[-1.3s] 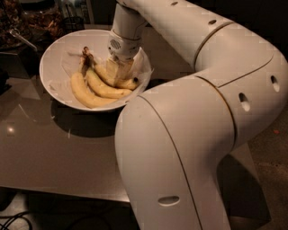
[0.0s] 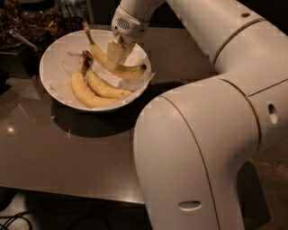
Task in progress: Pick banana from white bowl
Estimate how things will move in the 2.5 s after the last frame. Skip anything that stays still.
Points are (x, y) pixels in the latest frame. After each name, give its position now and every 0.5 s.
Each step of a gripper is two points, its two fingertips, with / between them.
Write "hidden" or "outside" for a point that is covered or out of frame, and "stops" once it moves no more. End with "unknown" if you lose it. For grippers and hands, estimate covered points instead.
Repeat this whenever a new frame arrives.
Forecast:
yellow banana: (112, 63) (113, 64) (114, 64) (117, 66) (123, 73) (128, 82)
robot gripper: (111, 71)/(119, 63) (111, 71)/(120, 64) (112, 72)/(122, 64) (114, 74)/(124, 67) (119, 80)/(130, 72) (124, 89)/(135, 81)

